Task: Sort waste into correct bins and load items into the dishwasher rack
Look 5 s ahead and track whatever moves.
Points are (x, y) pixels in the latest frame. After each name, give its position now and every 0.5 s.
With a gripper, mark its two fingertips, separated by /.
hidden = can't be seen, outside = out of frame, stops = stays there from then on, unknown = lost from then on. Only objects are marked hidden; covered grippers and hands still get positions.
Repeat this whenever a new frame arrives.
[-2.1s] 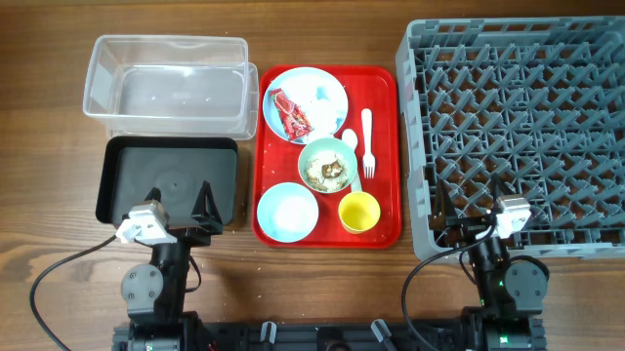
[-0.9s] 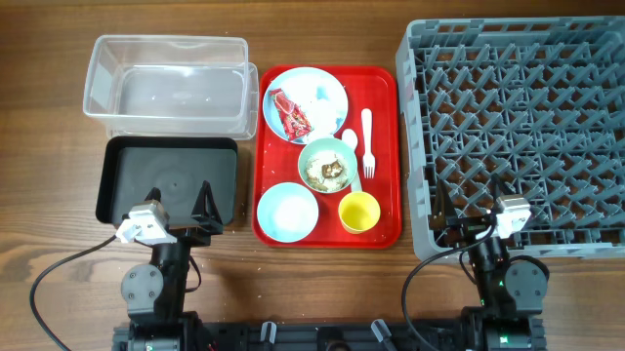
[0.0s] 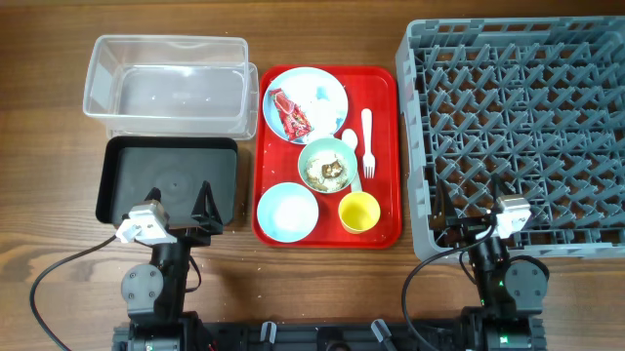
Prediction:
robot's left gripper: (158, 189)/(205, 183) (158, 189)/(205, 183) (157, 189)/(205, 183) (158, 189)/(205, 183) (158, 189)/(205, 183) (158, 189)/(205, 183) (157, 189)/(205, 183) (163, 181)/(211, 181) (158, 128)/(211, 128) (257, 58)/(307, 60) (288, 96)/(331, 92)
robot's right gripper: (440, 181)/(491, 175) (440, 181)/(491, 175) (440, 181)/(491, 175) (440, 181)/(491, 175) (440, 181)/(491, 175) (440, 181)/(491, 175) (440, 180)/(491, 175) (435, 181)/(486, 167) (452, 130)/(509, 119) (449, 107)/(505, 101) (446, 119)/(499, 115)

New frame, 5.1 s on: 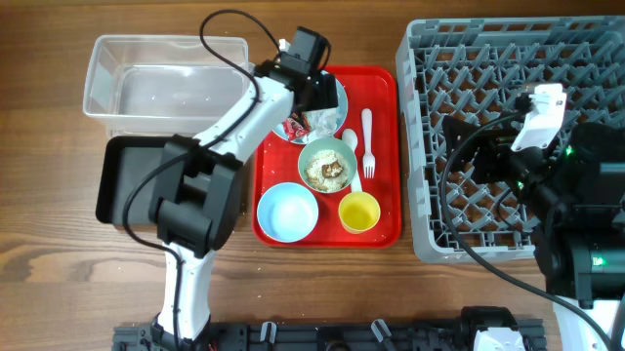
red snack wrapper: (291, 115) (295, 115) (297, 109) (221, 81) (182, 108) stops
large crumpled white napkin: (320, 118) (321, 118) (319, 111) (256, 63) (222, 96) stops
robot's left gripper: (286, 101)/(329, 96) (297, 106)/(316, 103) (302, 91)/(302, 91) (203, 43)/(203, 43) (173, 88)/(214, 69) (212, 87)/(259, 75) (304, 153)/(338, 153) (336, 196)/(363, 201) (339, 207)/(358, 209) (345, 208)/(349, 208) (346, 211)/(346, 211)
robot's right gripper: (445, 119)/(499, 115) (440, 124)/(491, 122) (439, 125)/(490, 123) (439, 125)/(490, 123) (438, 125)/(489, 124) (438, 125)/(488, 124) (438, 125)/(488, 124) (433, 132)/(481, 133) stops

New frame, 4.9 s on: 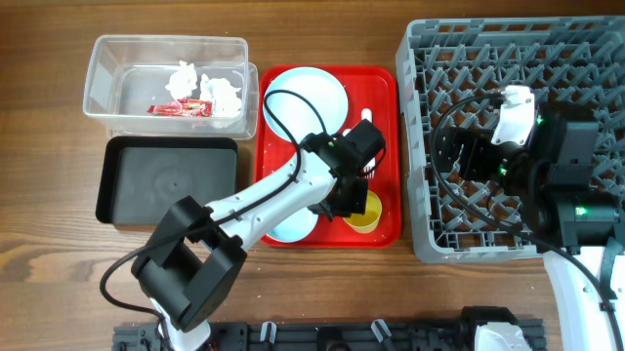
yellow cup: (361, 212) (345, 156) (340, 138) (337, 124) (337, 124) (343, 119) (384, 97) (456, 72) (461, 69) (441, 93) (441, 103)
robot's left gripper: (345, 211)/(345, 211) (328, 163)/(328, 163) (325, 134)/(325, 134) (325, 133)/(325, 133) (325, 133)/(325, 133) (325, 133)/(325, 132) (325, 137)/(326, 129) (312, 135)/(319, 130) (287, 143)/(302, 141) (276, 141)/(296, 141) (275, 141)/(296, 141)
robot's right gripper: (432, 134)/(480, 135) (410, 129)/(448, 124) (368, 134)/(377, 113) (344, 143)/(349, 120) (343, 137)/(348, 116) (337, 137)/(342, 119) (396, 103)/(407, 98) (458, 79)/(489, 85) (451, 67)/(483, 74) (426, 91)/(455, 96) (422, 88)/(468, 96)

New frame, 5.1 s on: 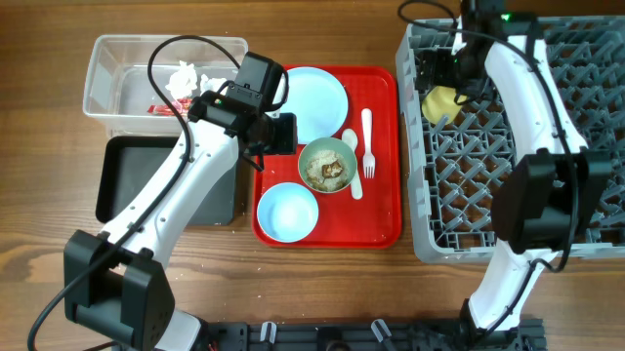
green bowl: (327, 165) (327, 165) (327, 165) (327, 165) (327, 165) (327, 165) (327, 165) (327, 165) (318, 161) (306, 155) (267, 158)
rice and food scraps: (327, 171) (327, 171) (327, 171) (327, 171) (327, 171) (327, 171) (327, 171) (327, 171) hidden (306, 161) (265, 171)
robot's left gripper: (275, 141)/(296, 141) (275, 142)/(295, 140) (267, 145)/(287, 142) (259, 141)/(278, 136) (283, 138)/(299, 135) (345, 160)/(363, 163) (346, 161)/(362, 166) (352, 166)/(359, 169) (353, 166)/(353, 166) (328, 152)/(328, 152) (247, 153)/(247, 153)
robot's right gripper: (422, 83)/(468, 91) (397, 79)/(437, 85) (359, 120)/(398, 122) (352, 143)/(387, 144) (372, 112)/(408, 119) (476, 82)/(515, 101) (475, 85)/(515, 102) stops

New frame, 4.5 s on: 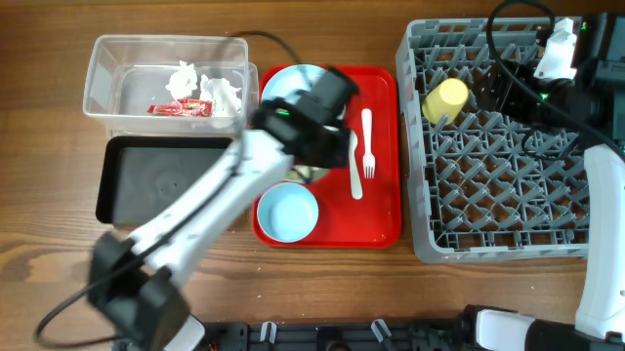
green bowl: (306, 155) (267, 158) (228, 161) (189, 164) (187, 162) (185, 163) (236, 123) (315, 141) (333, 158) (337, 168) (336, 168)
rice and food scraps: (306, 161) (265, 171) (224, 181) (183, 191) stops
robot's left gripper: (328, 152)/(328, 152) (247, 153)/(247, 153) (202, 155)/(202, 155) (178, 147)/(178, 147) (174, 145)/(173, 145) (174, 147)/(174, 147) (244, 111)/(244, 111) (356, 150)/(356, 150) (358, 166)/(366, 169) (312, 131)/(329, 131) (197, 132)/(235, 116)
robot's right gripper: (474, 87)/(515, 102) (474, 88)/(515, 104) (474, 90)/(515, 105) (473, 91)/(515, 106) (473, 91)/(515, 106) (473, 92)/(514, 107) (473, 91)/(515, 105) (473, 92)/(515, 105) (472, 93)/(515, 106) (422, 110)/(462, 115) (349, 146)/(380, 145)

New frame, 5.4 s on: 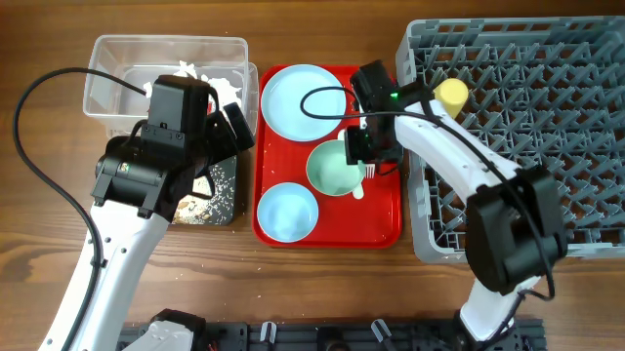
green bowl: (336, 168) (335, 158) (429, 77) (465, 38) (487, 10) (491, 18) (473, 33) (458, 47) (452, 51) (446, 55) (441, 59)
robot's right gripper: (351, 158)/(373, 158) (362, 158)/(363, 158) (444, 85)/(444, 85) (552, 39)/(552, 39) outside (515, 17)/(515, 17) (491, 35)/(492, 35) (444, 47)/(475, 28) (415, 41)/(455, 15) (335, 103)/(367, 94) (302, 201)/(323, 201)

